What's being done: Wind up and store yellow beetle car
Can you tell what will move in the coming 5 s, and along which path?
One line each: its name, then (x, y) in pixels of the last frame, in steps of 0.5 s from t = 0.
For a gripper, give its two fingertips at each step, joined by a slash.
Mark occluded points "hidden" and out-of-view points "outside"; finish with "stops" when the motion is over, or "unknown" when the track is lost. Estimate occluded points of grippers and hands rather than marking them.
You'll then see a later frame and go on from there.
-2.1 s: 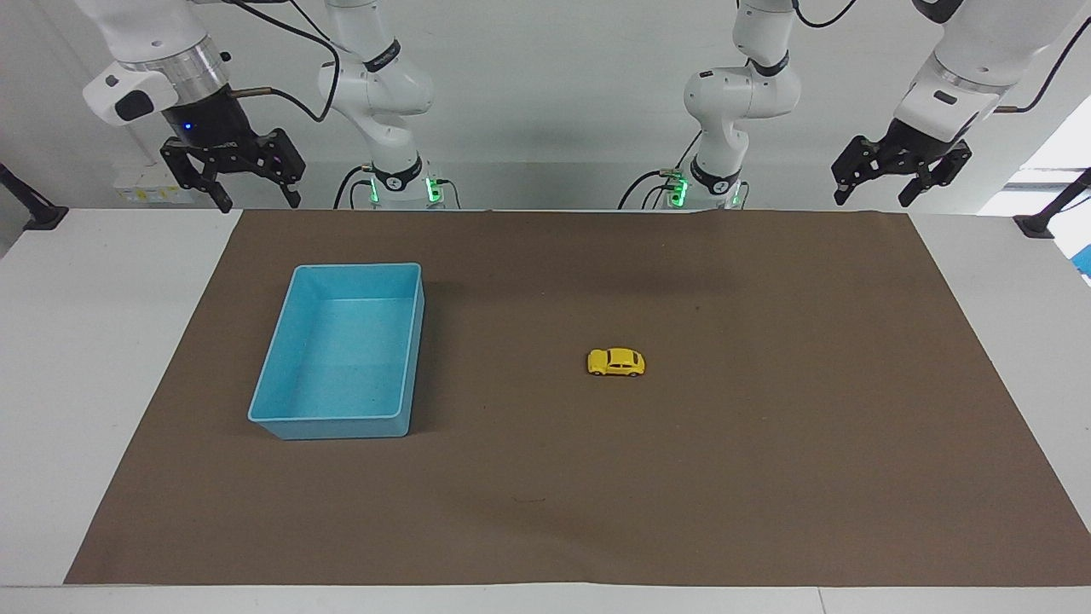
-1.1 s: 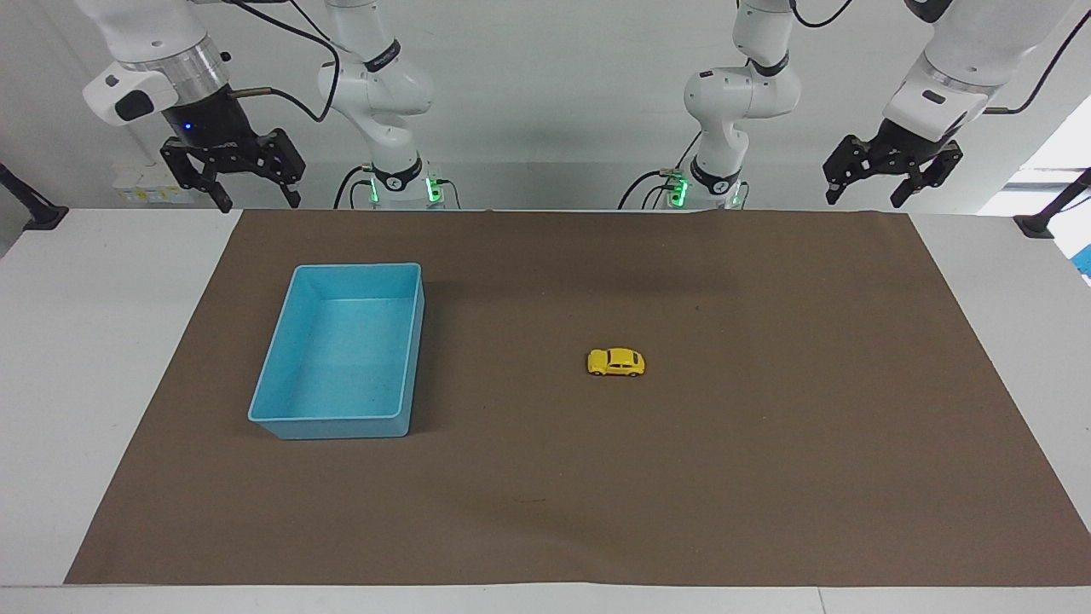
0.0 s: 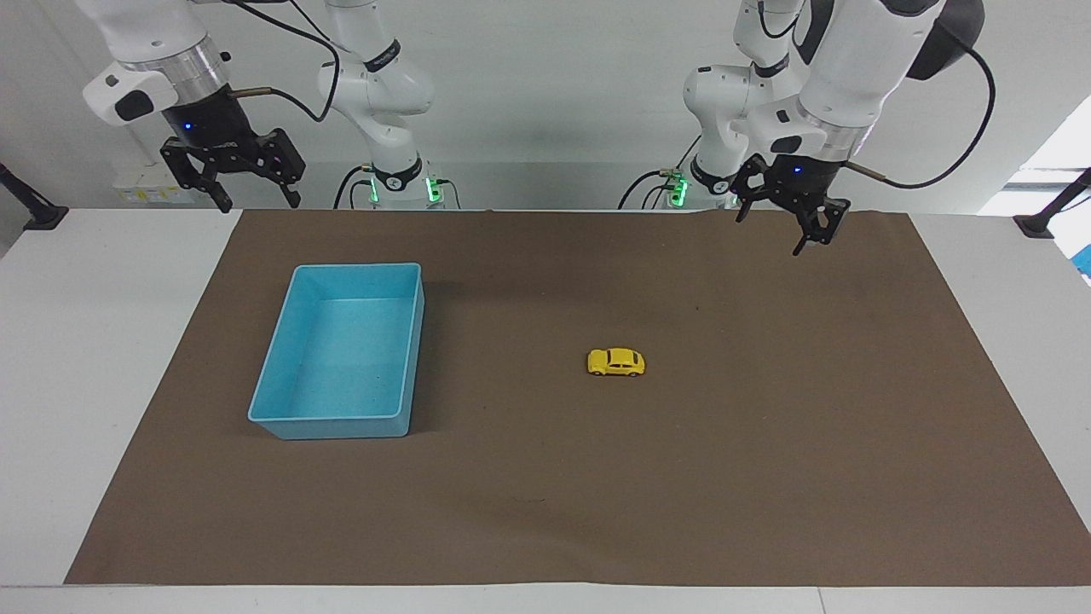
yellow beetle toy car: (615, 362) (615, 362) (615, 362) (615, 362) (615, 362) (612, 359) (605, 350) (599, 342) (603, 340) (637, 345) (675, 348)
robot's left gripper: (745, 221)/(797, 251) (708, 250)/(742, 288) (668, 279)/(692, 318) (629, 308)/(651, 346) (612, 325)/(631, 361) (600, 337)/(614, 370) (602, 342)/(610, 361) (589, 332)/(596, 350) (594, 332)/(602, 351) (637, 338)/(643, 357) (672, 340)/(679, 359)

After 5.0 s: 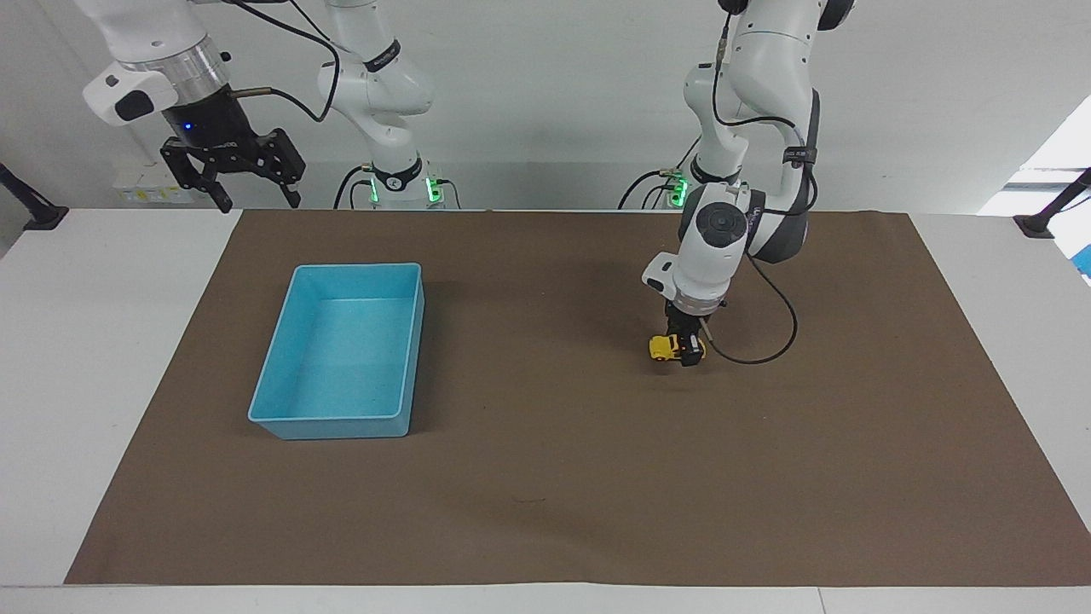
yellow beetle toy car: (677, 348) (651, 346) (522, 345) (468, 345) (449, 345) stops
robot's left gripper: (672, 340)/(679, 359) (679, 319)/(694, 356) (738, 305)/(776, 341) (794, 297)/(854, 318) (826, 281)/(889, 286) (837, 265)/(897, 264) (842, 258)/(902, 256) (842, 240)/(902, 241) stops
robot's right gripper: (230, 208)/(294, 204) (230, 208)/(294, 204) (225, 188)/(292, 182) (236, 137)/(303, 129) (233, 137)/(300, 128) (253, 164)/(313, 134) (352, 258)/(381, 217) (406, 308)/(427, 263) (441, 323)/(449, 280) (447, 344)/(454, 303) (444, 351)/(449, 313)

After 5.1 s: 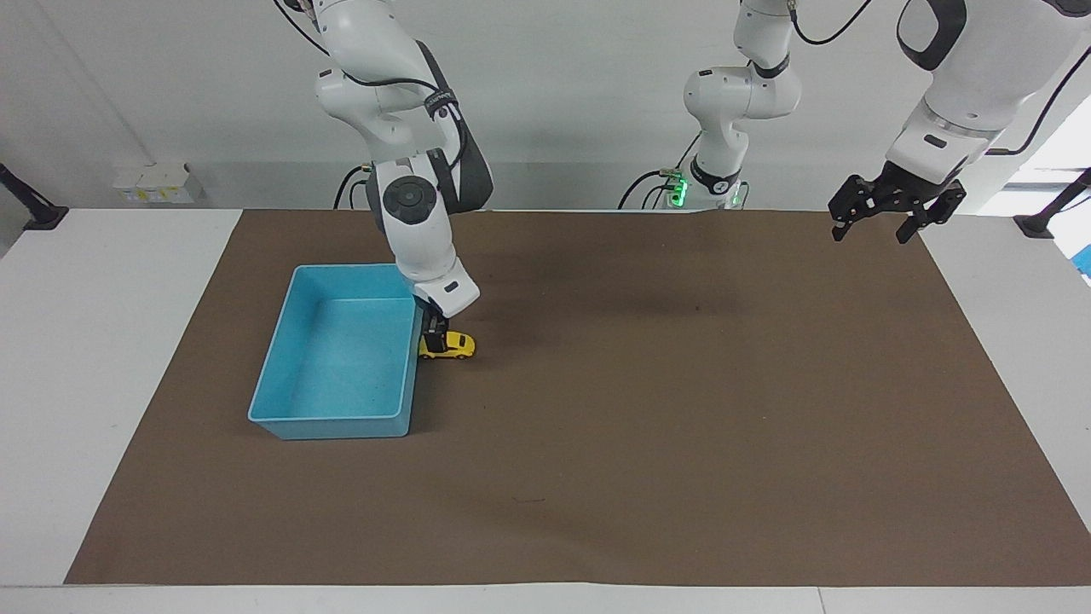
yellow beetle toy car: (447, 345) (447, 344) (447, 342) (450, 341) (433, 331) (383, 314) (361, 311) (358, 325) (352, 335) stops
robot's right gripper: (445, 353)/(450, 316) (450, 352)/(453, 324) (450, 346)/(452, 329) (460, 343)/(464, 326) (425, 323)/(430, 304) (374, 321)/(380, 303) (363, 315)/(368, 299) (349, 325)/(354, 309) (353, 340)/(358, 323) (341, 347)/(352, 309) (311, 332)/(338, 291)

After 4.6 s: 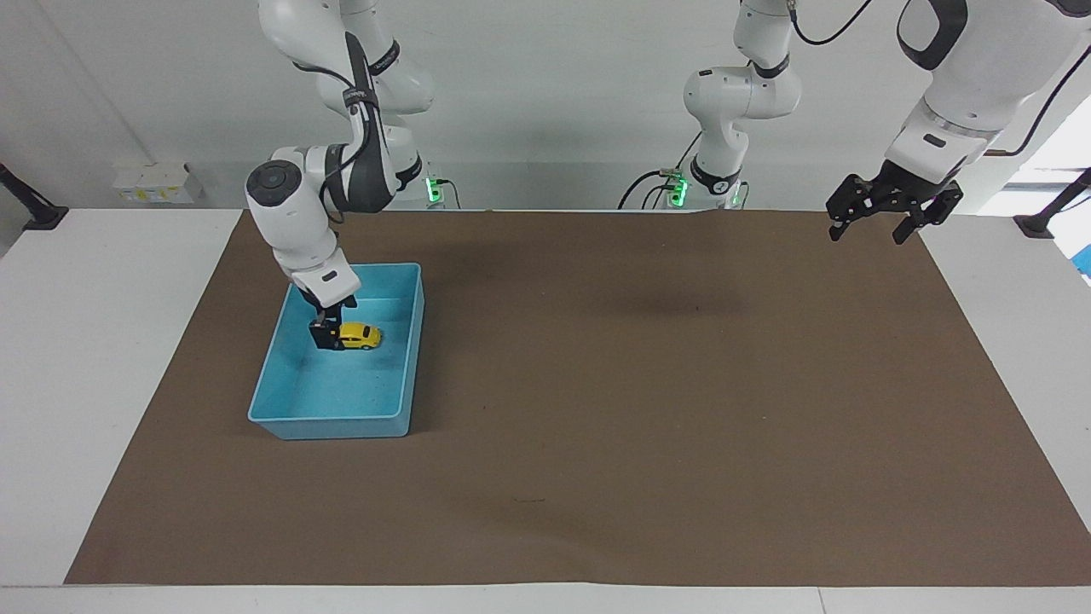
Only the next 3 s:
robot's right gripper: (337, 346)/(349, 307) (306, 325)/(339, 286) (310, 265)/(366, 246) (298, 220)/(357, 220) (292, 206)/(347, 212) (286, 205)/(341, 212) (277, 207)/(334, 210)

